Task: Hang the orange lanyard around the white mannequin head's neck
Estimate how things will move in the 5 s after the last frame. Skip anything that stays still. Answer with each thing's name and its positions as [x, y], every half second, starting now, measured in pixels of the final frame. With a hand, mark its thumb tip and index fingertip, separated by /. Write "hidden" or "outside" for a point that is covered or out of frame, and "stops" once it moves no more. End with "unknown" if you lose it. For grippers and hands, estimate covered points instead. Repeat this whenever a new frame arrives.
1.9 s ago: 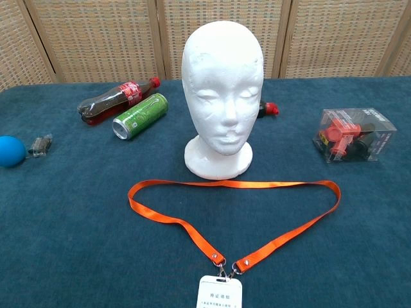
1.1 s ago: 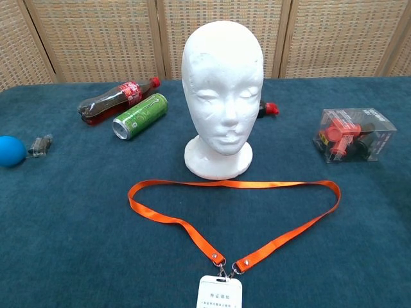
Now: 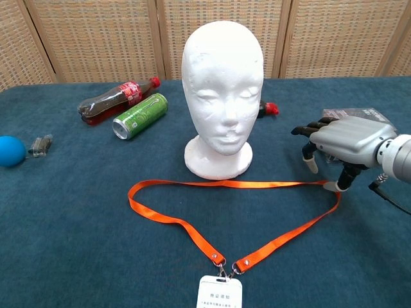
orange lanyard with white badge: [230, 236] [230, 236] [230, 235] [231, 233] [233, 231] [233, 229] [233, 230] [233, 230] [233, 230] [231, 228] [217, 190]
left robot hand: outside outside outside outside [111, 171]/[131, 144] [131, 172]/[145, 155] [150, 187]/[158, 176] [158, 187]/[158, 182] [155, 181]/[154, 178] [139, 174]/[139, 171] [112, 96]/[110, 91]
right robot hand: [324, 186]/[316, 172] [325, 189]/[319, 179] [319, 184]/[318, 181] [321, 178]/[321, 175] [325, 171]/[324, 167] [328, 166]/[327, 163] [328, 168]/[327, 164] [330, 168]/[329, 164] [330, 168]/[328, 164] [335, 167]/[332, 163] [324, 91]/[319, 83]

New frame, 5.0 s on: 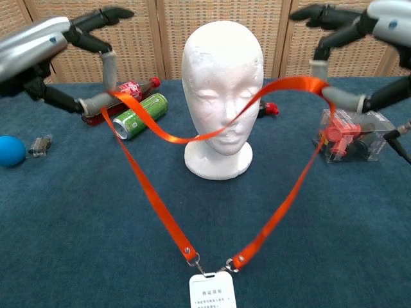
orange lanyard with white badge: [217, 190] [211, 117] [213, 104] [218, 128] [221, 163] [221, 170] [221, 170] [221, 170] [221, 170] [221, 170] [223, 178]
left robot hand: [112, 96]/[110, 91] [108, 26]/[103, 21] [110, 25]/[105, 20] [121, 41]/[113, 9] [123, 48]/[115, 0] [97, 35]/[87, 0] outside outside outside outside outside
right robot hand: [324, 91]/[319, 83] [333, 0]/[328, 0] [334, 0]/[330, 0] [326, 22]/[327, 0] [325, 40]/[332, 0] [352, 33]/[361, 0] outside [410, 196]/[362, 166] [319, 217]/[276, 194] [269, 218]/[235, 201] [270, 231]/[239, 218]

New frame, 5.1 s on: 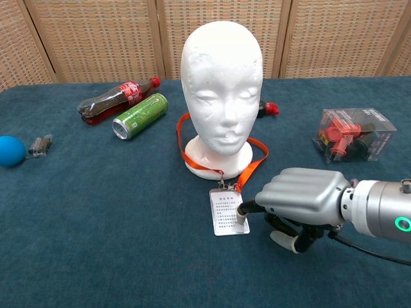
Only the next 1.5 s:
orange lanyard with white badge: [223, 180] [227, 203] stops
right robot hand: [272, 234]/[241, 223] [279, 264]/[247, 258] [332, 155]/[294, 144] outside

